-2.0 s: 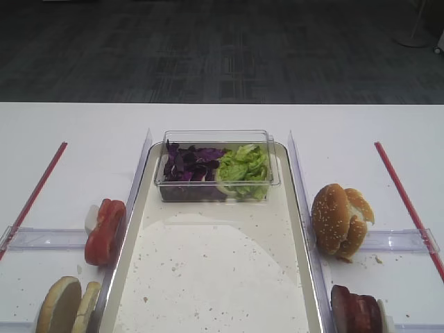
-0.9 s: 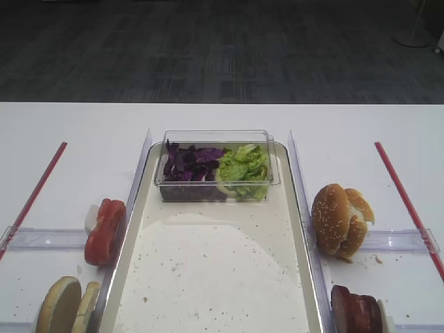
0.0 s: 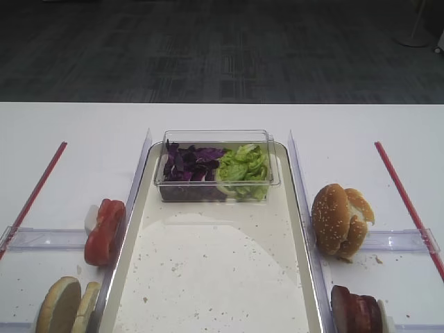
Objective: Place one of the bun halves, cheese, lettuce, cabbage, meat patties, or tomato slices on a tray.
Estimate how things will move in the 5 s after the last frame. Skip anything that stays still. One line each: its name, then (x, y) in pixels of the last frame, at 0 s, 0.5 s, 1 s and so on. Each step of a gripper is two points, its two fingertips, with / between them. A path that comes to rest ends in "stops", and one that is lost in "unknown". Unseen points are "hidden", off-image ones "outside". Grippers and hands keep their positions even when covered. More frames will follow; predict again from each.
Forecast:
robot's left gripper: outside outside outside (2, 306)/(48, 311) outside outside (60, 330)/outside (63, 311)/(102, 318) (70, 317)/(103, 323) (72, 315)/(93, 319) (76, 314)/(84, 315)

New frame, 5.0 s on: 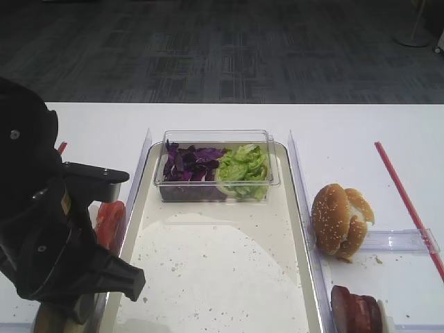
plain pale bun half: (79, 318) (79, 318) (80, 312) (100, 274) (134, 260) (178, 266) (208, 257) (211, 252) (208, 262) (211, 269) (210, 270)
robot's left gripper: (77, 313)/(83, 315) (79, 314)/(81, 314) (79, 309)/(81, 310) (100, 254)/(103, 254) (108, 245)/(110, 246) (165, 245)/(166, 245) (203, 250)/(204, 250) (200, 230)/(201, 229) (197, 250)/(198, 249) (196, 254)/(197, 254) (194, 256)/(195, 256)

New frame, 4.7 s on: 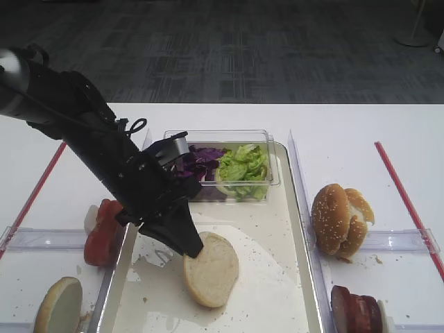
plain pale bun half: (211, 270) (209, 270) (205, 259) (203, 257) (202, 261) (201, 260) (201, 256) (203, 253) (207, 257) (208, 265) (208, 269)
robot's left gripper: (196, 254)/(197, 254) (193, 256)/(195, 255) (183, 240)/(195, 240) (174, 240)/(190, 240) (164, 240)/(187, 243) (165, 238)/(188, 241) (166, 235)/(190, 236) (167, 230)/(191, 231) (168, 236)/(192, 239) (162, 236)/(193, 240) (165, 218)/(195, 223)

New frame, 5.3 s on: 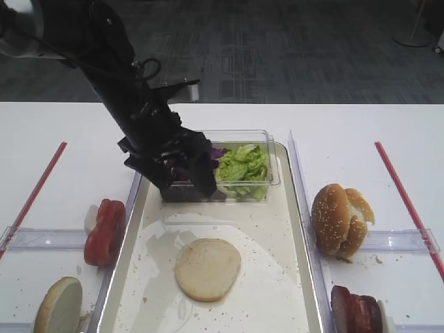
robot's left gripper: (175, 189)/(206, 192) (141, 159)/(175, 167) (91, 137)/(128, 147) (40, 130)/(79, 135) (24, 129)/(63, 133) (15, 109)/(53, 113) outside/(7, 109) outside outside outside outside

